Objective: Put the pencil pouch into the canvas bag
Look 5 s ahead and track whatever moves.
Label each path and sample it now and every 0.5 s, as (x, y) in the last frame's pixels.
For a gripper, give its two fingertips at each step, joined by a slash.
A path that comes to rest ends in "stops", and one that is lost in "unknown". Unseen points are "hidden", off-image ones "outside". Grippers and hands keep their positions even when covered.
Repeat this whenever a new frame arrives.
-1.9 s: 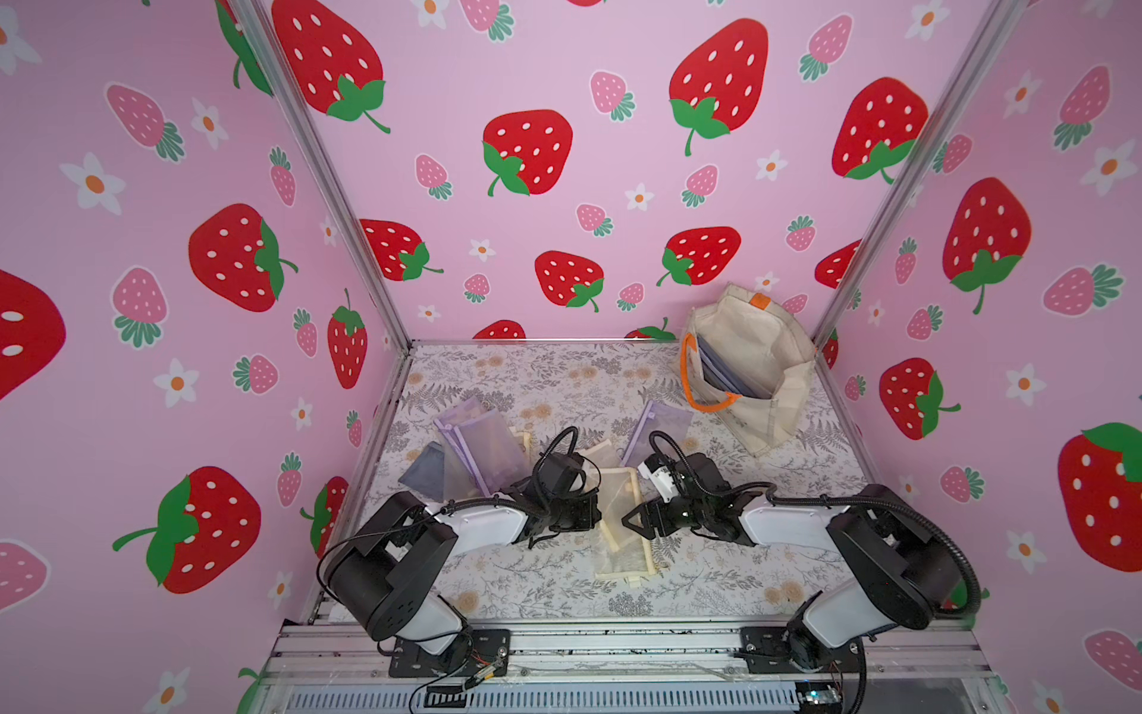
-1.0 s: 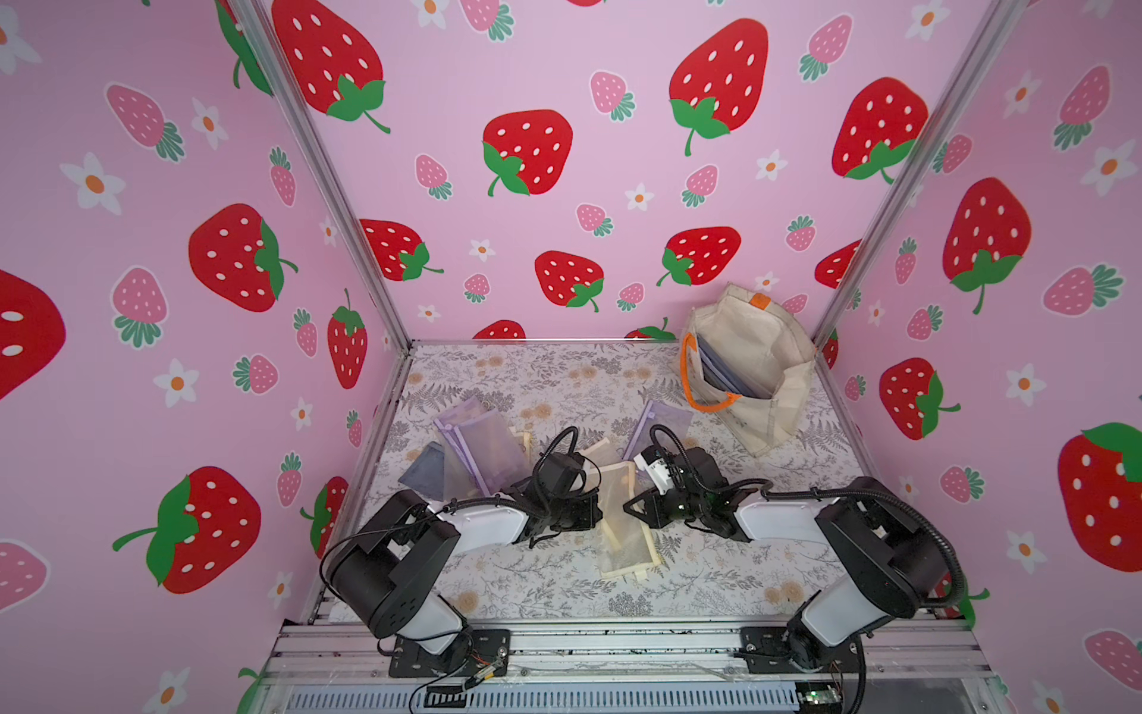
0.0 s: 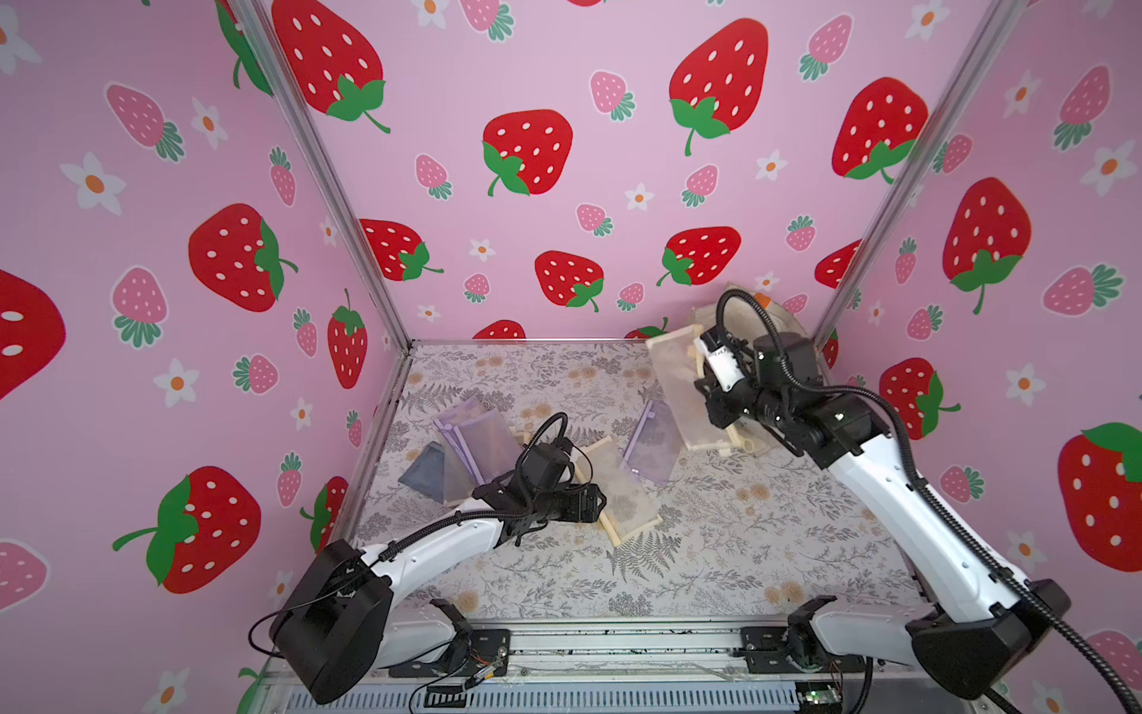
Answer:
cream mesh pouch: (694, 387) (733, 356) (738, 349) (736, 349) (733, 348) (731, 348) (729, 355) (728, 359) hidden hidden hidden
robot's left gripper: (569, 500)/(605, 502) (579, 496)/(616, 499) (587, 484)/(624, 489) (585, 480)/(622, 484) (585, 480)/(621, 484) (582, 481)/(617, 484) (582, 481)/(617, 484) (583, 480)/(617, 483) (583, 480)/(618, 482) (577, 486)/(612, 487) (610, 447)/(638, 445)
robot's right gripper: (698, 384)/(701, 382) (757, 307)/(759, 306) (754, 323)/(756, 321) (742, 340)/(744, 338) (750, 332)/(752, 331) (738, 334)/(740, 333) (743, 351)/(745, 349) (718, 361)/(729, 354) (727, 349)/(733, 346) (724, 355)/(742, 347) (694, 427)/(723, 411)

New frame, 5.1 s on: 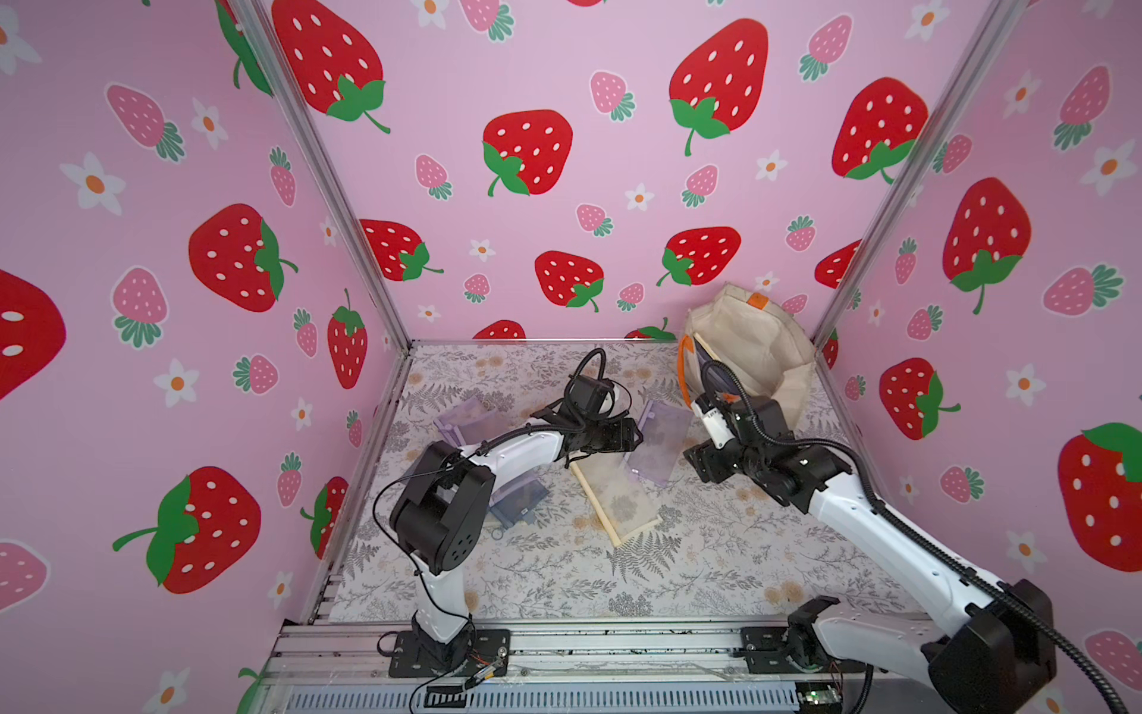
cream mesh pouch: (616, 493) (612, 498) (602, 512) (594, 519) (592, 519) (590, 522) (585, 525) stops
purple mesh pouch: (657, 439) (660, 447) (661, 462) (661, 470) (657, 473) (651, 479) (649, 469) (648, 448) (661, 453) (686, 422) (724, 360)
robot's left gripper: (617, 441)/(644, 440) (634, 457)/(655, 456) (629, 489)/(647, 489) (619, 478)/(639, 477) (625, 471)/(646, 468) (629, 472)/(639, 470) (627, 477)/(628, 477) (629, 440)/(630, 440) (641, 448)/(642, 448) (630, 451)/(648, 453) (593, 473)/(621, 475)
robot's right gripper: (685, 454)/(713, 439) (677, 480)/(705, 469) (673, 492)/(702, 484) (673, 484)/(701, 479) (657, 469)/(680, 466) (644, 483)/(666, 479) (658, 480)/(681, 477) (667, 455)/(686, 451) (662, 442)/(670, 441) (674, 424)/(675, 424) (713, 327)/(715, 327)

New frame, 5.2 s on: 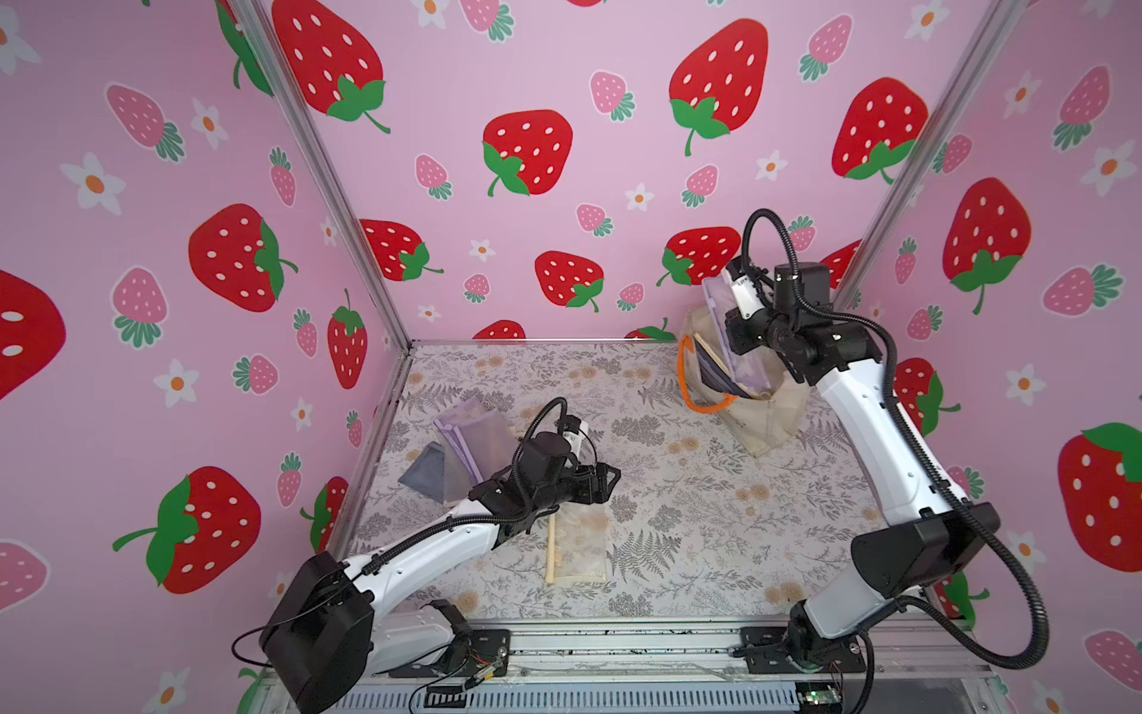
purple mesh pouch: (739, 334) (771, 338) (763, 353) (759, 351) (757, 346) (761, 341) (753, 346) (742, 353) hidden hidden hidden
robot's left gripper: (589, 471)/(620, 474) (586, 478)/(625, 483) (587, 477)/(626, 481) (586, 475)/(624, 477) (584, 471)/(620, 472) (582, 473)/(618, 472) (582, 474)/(617, 473) (581, 474)/(616, 473) (577, 473)/(612, 471) (574, 466)/(609, 465) (554, 481)/(592, 478)
robot's right gripper: (729, 316)/(731, 315) (762, 323)/(764, 322) (760, 351)/(761, 351) (758, 344)/(760, 343) (752, 333)/(753, 332) (763, 308)/(765, 307) (750, 315)/(751, 314) (736, 339)/(738, 338) (726, 351)/(728, 350) (717, 356)/(734, 347) (706, 368)/(732, 355)

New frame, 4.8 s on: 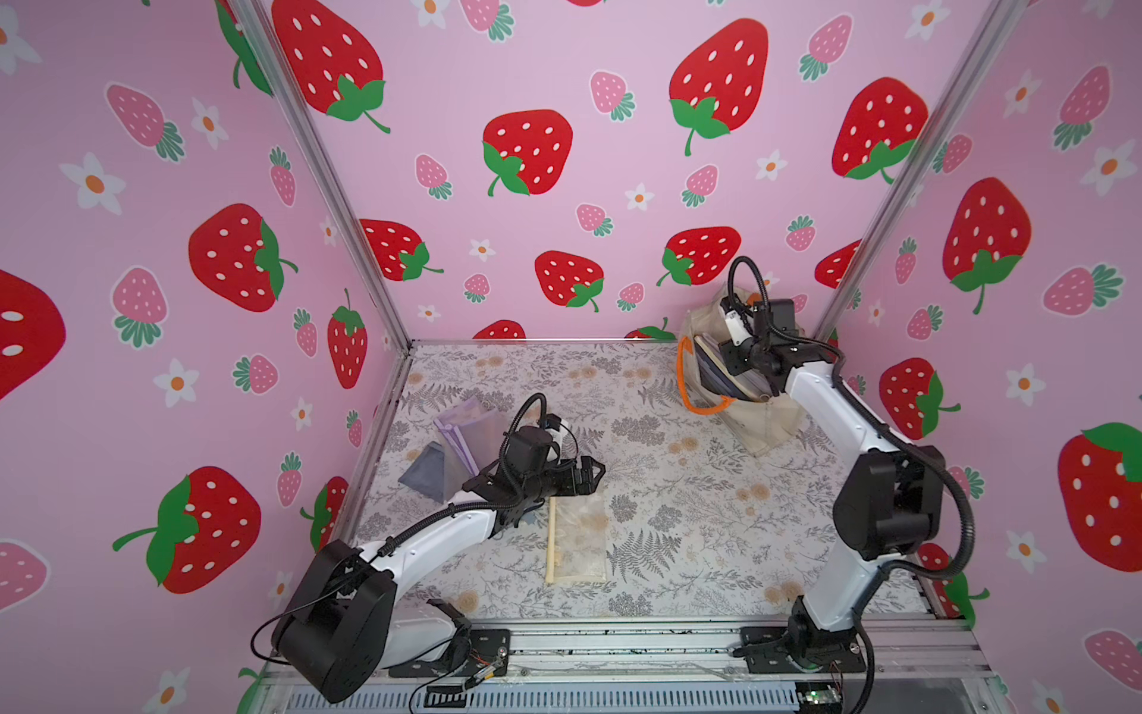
cream mesh pouch: (578, 528) (578, 528) (578, 528) (599, 525) (606, 518) (609, 505) (617, 491) (625, 476) (632, 473) (705, 376) (729, 352)
robot's left gripper: (568, 471)/(604, 470) (540, 513)/(576, 508) (547, 524)/(575, 518) (582, 517)/(595, 514) (589, 520)/(590, 519) (590, 478)/(591, 478) (594, 467)/(595, 467) (608, 466)/(609, 466) (611, 468)/(617, 468) (589, 469)/(616, 471) (584, 468)/(609, 469)
robot's right gripper: (719, 351)/(740, 341) (656, 457)/(684, 439) (620, 518)/(645, 508) (603, 504)/(625, 497) (621, 508)/(644, 501) (647, 482)/(671, 474) (645, 478)/(664, 468) (634, 469)/(646, 464) (633, 460)/(634, 460) (710, 371)/(711, 370) (742, 320)/(743, 319)

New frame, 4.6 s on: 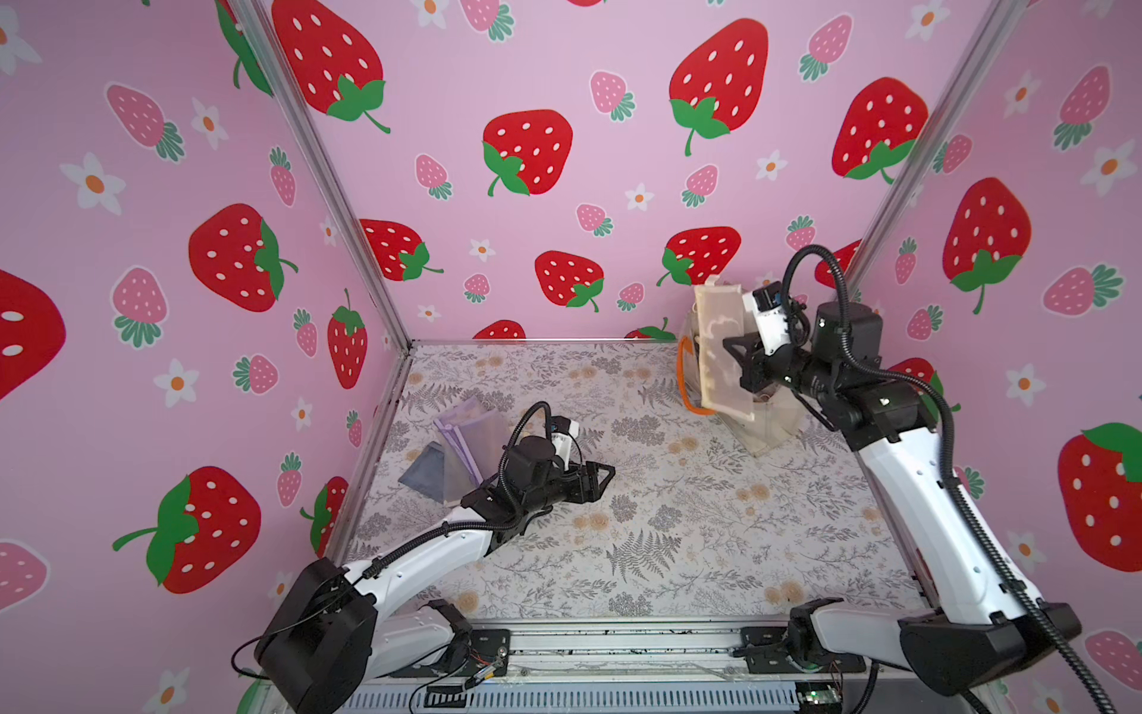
purple mesh pouch: (493, 457) (493, 457) (493, 457) (493, 457) (493, 457) (493, 457) (493, 457) (493, 457) (547, 466) (590, 480) (603, 497)
purple mesh pouch: (471, 443) (471, 443) (471, 443) (471, 443) (471, 443) (471, 443) (471, 443) (471, 443) (528, 447) (575, 456) (594, 468)
grey-blue mesh pouch: (439, 475) (439, 475) (439, 475) (439, 475) (439, 475) (439, 475) (439, 475) (446, 478) (496, 470) (537, 468) (550, 477)
grey-blue mesh pouch: (507, 491) (507, 491) (507, 491) (507, 491) (507, 491) (507, 491) (507, 491) (507, 491) (546, 496) (578, 509) (587, 527)
robot's left gripper: (587, 469)/(614, 471) (583, 466)/(608, 467) (578, 469)/(602, 469) (577, 467)/(601, 467) (575, 466)/(599, 466) (573, 469)/(598, 468) (552, 472)/(582, 469) (467, 465)/(501, 449) (487, 465)/(519, 454) (568, 485)/(599, 484) (575, 481)/(602, 479)
robot's right gripper: (726, 343)/(727, 342) (741, 322)/(743, 321) (744, 332)/(746, 331) (742, 347)/(744, 346) (740, 353)/(741, 352) (728, 359)/(736, 355) (722, 360)/(742, 353) (693, 395)/(729, 376) (682, 425)/(719, 401) (674, 462)/(707, 445) (646, 493)/(671, 487)

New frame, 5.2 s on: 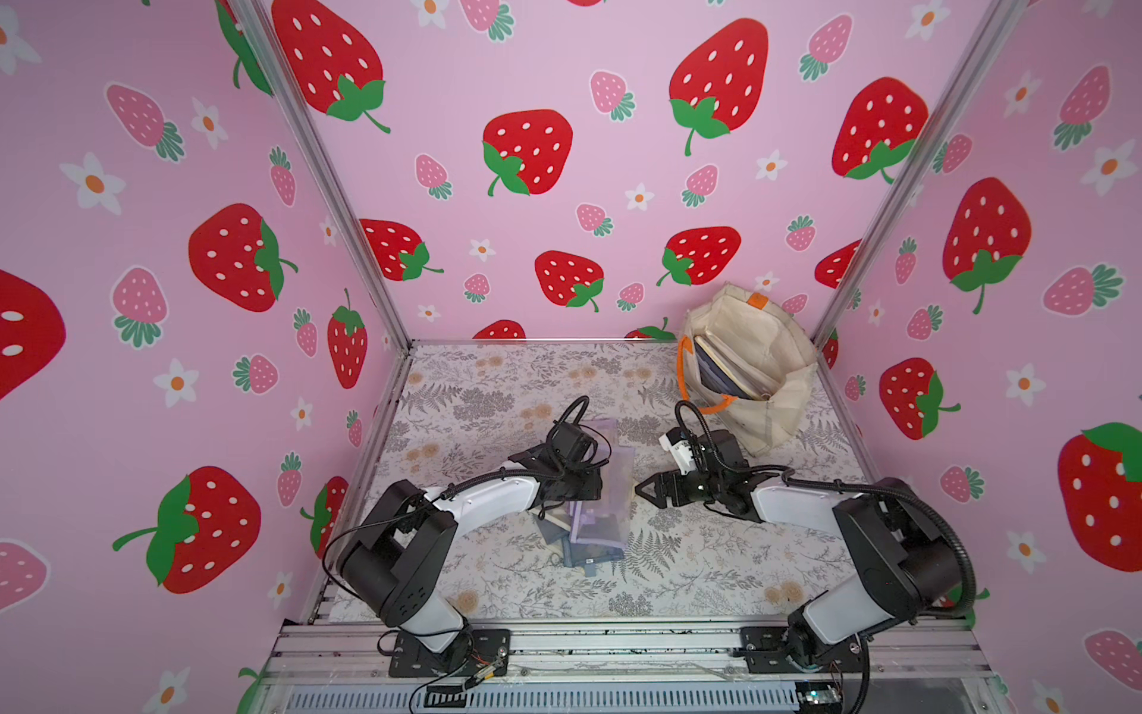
purple mesh pouch: (603, 498) (623, 502) (641, 491) (678, 431) (725, 359) (744, 345) (742, 350) (741, 353) stops
robot's left gripper: (577, 486)/(602, 485) (598, 491)/(614, 490) (611, 491)/(618, 490) (592, 479)/(622, 479) (583, 478)/(621, 481) (592, 480)/(628, 484) (590, 475)/(625, 477) (592, 476)/(626, 479) (588, 478)/(622, 480) (587, 477)/(621, 477) (567, 478)/(602, 474)
robot's right gripper: (635, 491)/(658, 486) (624, 491)/(639, 489) (631, 476)/(633, 476) (669, 413)/(670, 413) (731, 324)/(733, 322) (742, 310)/(743, 308) (739, 335)/(740, 334) (747, 351)/(749, 350) (734, 352)/(743, 345) (714, 360)/(725, 353) (720, 366)/(743, 356)

